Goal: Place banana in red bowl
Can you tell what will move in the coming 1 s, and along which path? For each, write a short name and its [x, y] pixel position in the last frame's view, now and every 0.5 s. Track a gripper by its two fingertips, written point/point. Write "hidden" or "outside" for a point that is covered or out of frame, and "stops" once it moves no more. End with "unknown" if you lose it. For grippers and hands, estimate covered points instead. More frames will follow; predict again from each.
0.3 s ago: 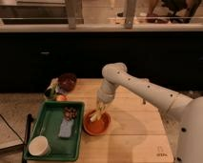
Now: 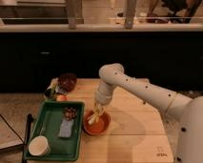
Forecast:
robot's right gripper: [97, 115]/[96, 114] [96, 117]/[95, 116] [102, 119]/[89, 114]

